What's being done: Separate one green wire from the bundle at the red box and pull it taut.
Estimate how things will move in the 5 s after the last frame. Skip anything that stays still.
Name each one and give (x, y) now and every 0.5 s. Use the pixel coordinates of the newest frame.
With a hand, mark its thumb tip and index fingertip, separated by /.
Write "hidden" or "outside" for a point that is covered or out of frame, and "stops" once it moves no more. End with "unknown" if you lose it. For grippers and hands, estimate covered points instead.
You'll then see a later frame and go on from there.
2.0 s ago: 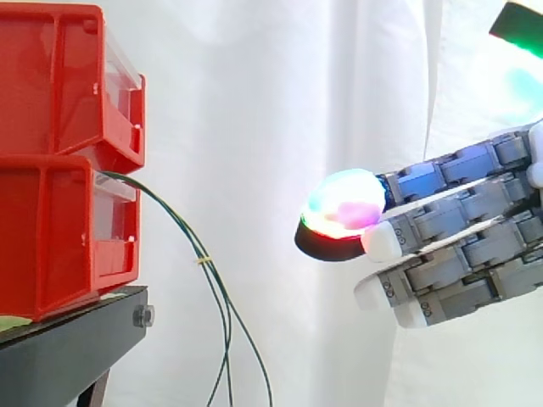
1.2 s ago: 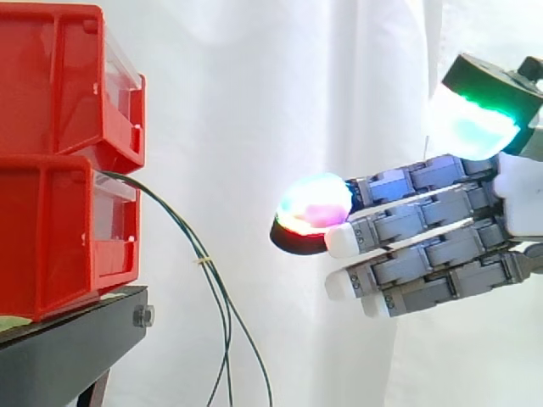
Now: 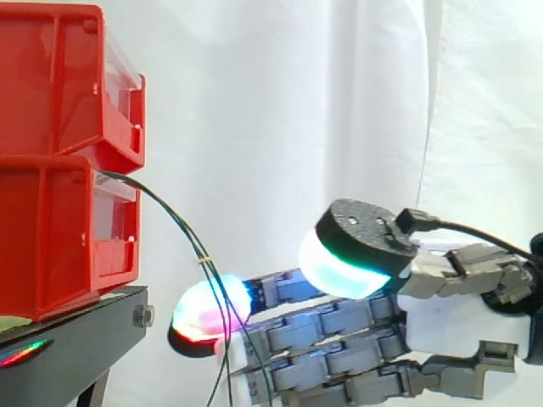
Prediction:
green wire: (206, 266) (209, 266) (213, 266) (216, 265) (221, 263) (227, 259) (233, 256) (239, 253) (269, 241) (287, 235) (288, 234)
green wire: (209, 262) (212, 262) (216, 261) (220, 261) (225, 260) (232, 258) (240, 256) (247, 254) (271, 240) (279, 233) (278, 238)
green wire: (203, 265) (206, 265) (209, 265) (213, 264) (217, 262) (223, 258) (230, 255) (236, 251) (259, 233) (267, 224) (267, 225)
yellow rubber band: (204, 260) (207, 260) (211, 260) (214, 258) (216, 255) (221, 251) (225, 246) (229, 242) (244, 221) hidden hidden
robot hand with glowing fingertips: (324, 271)/(202, 307) (304, 267)/(189, 319) (285, 263)/(176, 330) (275, 252)/(179, 323) (273, 237)/(192, 304) (271, 235)/(198, 293) (270, 233)/(204, 283) (268, 231)/(210, 273) (270, 205)/(225, 248) (273, 201)/(236, 233) (281, 216)/(241, 231)

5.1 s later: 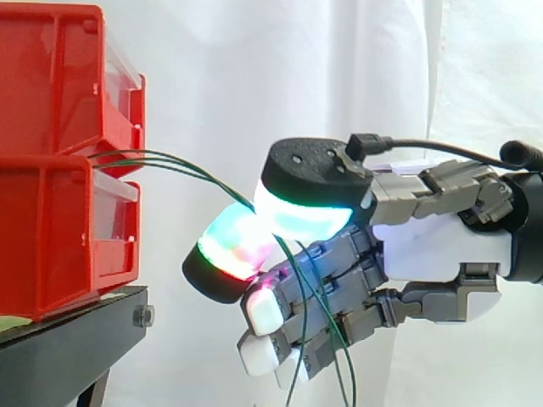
green wire: (288, 233) (304, 237) (315, 228) (326, 219) (334, 211) (336, 204) (336, 197) (332, 195) (329, 205) (335, 207) (360, 193)
green wire: (278, 238) (300, 231) (312, 224) (324, 216) (333, 209) (336, 202) (337, 194) (333, 192) (332, 204) (336, 206) (354, 197)
green wire: (268, 225) (283, 217) (297, 211) (311, 205) (320, 198) (322, 191) (322, 183) (318, 184) (315, 194) (321, 197) (347, 188)
yellow rubber band: hidden (272, 209) (281, 198) (289, 188) (295, 179) (298, 173) (300, 168) (303, 172) (305, 185) (307, 189) (321, 181)
robot hand with glowing fingertips: (283, 219)/(242, 231) (284, 185)/(244, 224) (287, 176)/(253, 213) (289, 167)/(261, 202) (291, 157)/(266, 193) (291, 145)/(267, 186) (291, 137)/(267, 179) (296, 144)/(268, 171) (300, 144)/(265, 174) (301, 137)/(264, 180) (307, 135)/(266, 182)

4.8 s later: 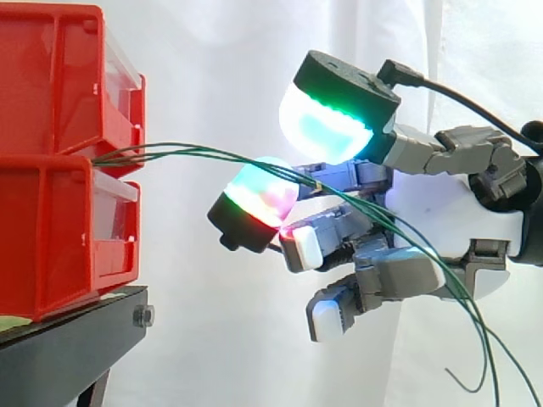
green wire: (353, 200) (371, 182) (371, 185) (369, 181) (367, 176) (368, 148) (364, 152) (360, 165) (355, 173) (351, 179) (347, 166)
green wire: (353, 198) (356, 194) (367, 190) (360, 192) (359, 189) (363, 167) (362, 169) (362, 179) (359, 189) (355, 197) (339, 184)
green wire: (340, 194) (358, 178) (355, 180) (350, 176) (351, 170) (342, 142) (337, 142) (335, 149) (333, 157) (330, 165) (321, 150)
yellow rubber band: (318, 186) (324, 173) (326, 174) (325, 174) (326, 170) (321, 146) (313, 144) (305, 149) (302, 157) (299, 166) (295, 152)
robot hand with glowing fingertips: (307, 138)/(266, 184) (308, 130)/(266, 179) (307, 130)/(265, 180) (306, 128)/(264, 179) (307, 125)/(264, 177) (294, 112)/(260, 155) (288, 106)/(260, 155) (286, 102)/(262, 162) (284, 118)/(263, 168) (282, 138)/(264, 174) (278, 126)/(260, 158)

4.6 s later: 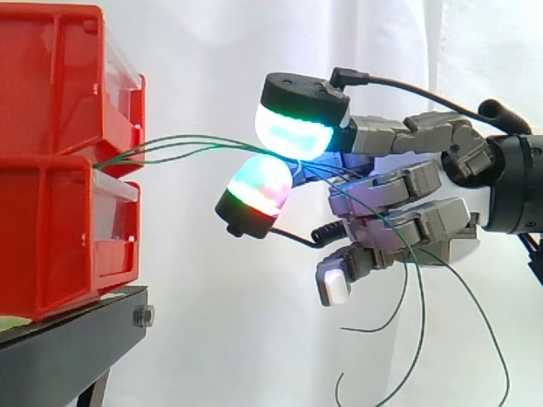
green wire: (350, 180) (347, 163) (343, 147) (343, 144) (347, 147) (348, 140) (346, 134) (343, 130) (339, 125) (336, 121) (335, 117)
green wire: (355, 199) (336, 180) (316, 160) (315, 159) (332, 164) (354, 154) (350, 156) (312, 175) (274, 194) (255, 206) (264, 204)
green wire: (330, 167) (318, 146) (307, 125) (305, 123) (313, 125) (323, 115) (329, 110) (331, 108) (332, 106) (333, 101) (331, 91)
yellow rubber band: (299, 168) (294, 148) (289, 128) (292, 127) (303, 131) (310, 119) (308, 130) (295, 177) (281, 224) (277, 250) (287, 247)
robot hand with glowing fingertips: (282, 142)/(264, 176) (277, 122)/(259, 154) (273, 102)/(255, 132) (276, 101)/(256, 129) (286, 101)/(260, 132) (290, 84)/(261, 123) (287, 72)/(264, 115) (286, 71)/(265, 111) (285, 70)/(265, 106) (284, 66)/(267, 101) (282, 59)/(269, 94)

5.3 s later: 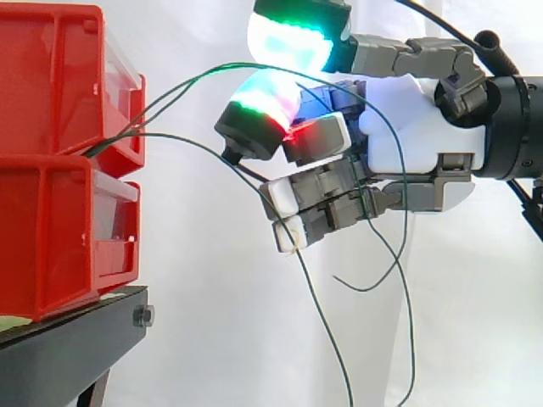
green wire: (334, 114) (339, 138) (341, 177) (329, 263) (334, 254) (328, 276) (320, 271) (321, 253) stops
green wire: (269, 203) (247, 221) (230, 235) (235, 237) (242, 236) (245, 241) (239, 241) (235, 238) stops
green wire: (330, 85) (319, 130) (304, 181) (275, 238) (279, 232) (271, 247) (261, 247) (260, 239) stops
yellow rubber band: (294, 245) (276, 283) (265, 322) (277, 366) (289, 369) hidden hidden hidden hidden hidden hidden
robot hand with glowing fingertips: (281, 55)/(271, 90) (295, 103)/(283, 133) (318, 162)/(306, 189) (372, 257)/(366, 287) (389, 250)/(386, 280) (397, 279)/(395, 309) (385, 269)/(378, 300) (372, 242)/(364, 273) stops

